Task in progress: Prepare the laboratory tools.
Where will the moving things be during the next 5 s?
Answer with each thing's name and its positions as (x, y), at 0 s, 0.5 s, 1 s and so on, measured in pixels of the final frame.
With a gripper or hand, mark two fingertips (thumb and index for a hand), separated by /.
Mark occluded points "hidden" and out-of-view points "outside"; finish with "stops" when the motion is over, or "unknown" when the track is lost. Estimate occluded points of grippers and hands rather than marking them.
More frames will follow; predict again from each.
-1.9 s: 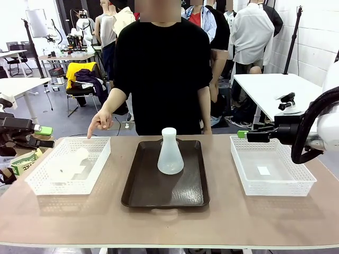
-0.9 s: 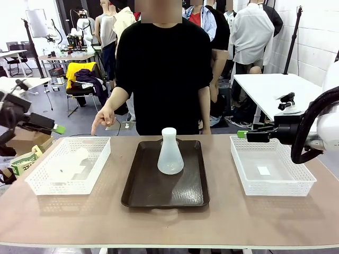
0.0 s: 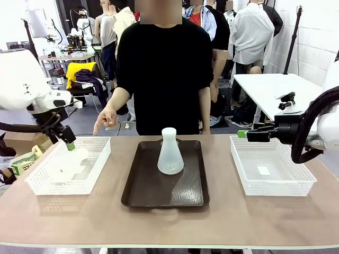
translucent conical flask with white cap: (66, 166) (66, 166) (66, 166) (65, 166) (64, 166) (62, 166) (61, 166) (61, 166) (61, 166) (61, 165) (61, 160)
hand on the left: (111, 124)/(95, 135) (113, 125)/(96, 135) (113, 124)/(98, 135) (125, 126)/(117, 132) (139, 132)/(134, 137) (137, 135)/(132, 142) stops
robot's left gripper: (71, 150)/(56, 143) (79, 151)/(64, 146) (87, 154)/(71, 149) (89, 156)/(73, 151) (87, 157)/(74, 154) (86, 158)/(77, 156) (85, 159)/(76, 157) (85, 159)/(77, 156) (85, 159)/(77, 156) (85, 159)/(77, 156) (88, 154)/(79, 152)

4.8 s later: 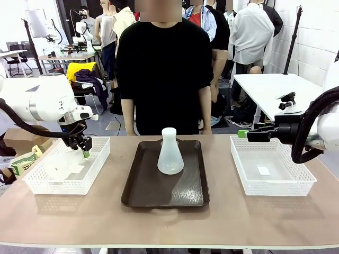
translucent conical flask with white cap: (63, 165) (60, 153) (57, 144) (55, 141) (55, 142) (55, 142) (65, 135) (79, 127) (92, 121) (104, 118) (113, 127)
hand on the left: (137, 135)/(131, 142) (137, 135)/(132, 142) (137, 135)/(132, 142) (137, 135)/(133, 141) (139, 134)/(134, 140) (141, 134)/(137, 140) (145, 133)/(141, 140) (149, 133)/(145, 139) (153, 133)/(149, 140) (156, 133)/(153, 140) (157, 133)/(152, 140)
hand on the right: (202, 134)/(207, 141) (207, 134)/(212, 140) (210, 126)/(215, 130) (197, 122)/(201, 131) (186, 130)/(191, 144) (188, 130)/(193, 145) (189, 128)/(194, 144) (190, 126)/(193, 142) stops
robot's left gripper: (87, 157)/(78, 155) (87, 146)/(78, 144) (85, 134)/(75, 132) (83, 130)/(73, 128) (83, 132)/(73, 130) (83, 132)/(73, 130) (87, 130)/(78, 128) (116, 106)/(111, 102) (124, 102)/(128, 96) (108, 102)/(118, 97) (113, 111)/(124, 105)

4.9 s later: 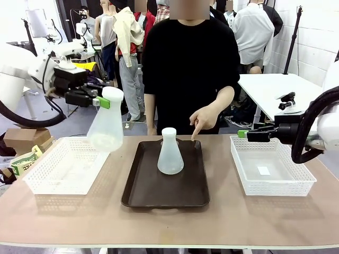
translucent conical flask with white cap: (107, 121) (138, 149) (149, 156) (156, 159) (155, 166) (153, 170) (151, 174) stops
hand on the right: (191, 124)/(192, 140) (191, 123)/(192, 139) (201, 120)/(204, 134) (203, 123)/(204, 127) (218, 134)/(221, 140) outside outside outside outside outside outside
robot's left gripper: (110, 105)/(121, 100) (140, 138)/(149, 130) (153, 150)/(160, 140) (154, 150)/(161, 140) (153, 156)/(160, 147) (152, 160)/(158, 151) (150, 159)/(158, 148) (144, 159)/(156, 144) (143, 161)/(157, 149) stops

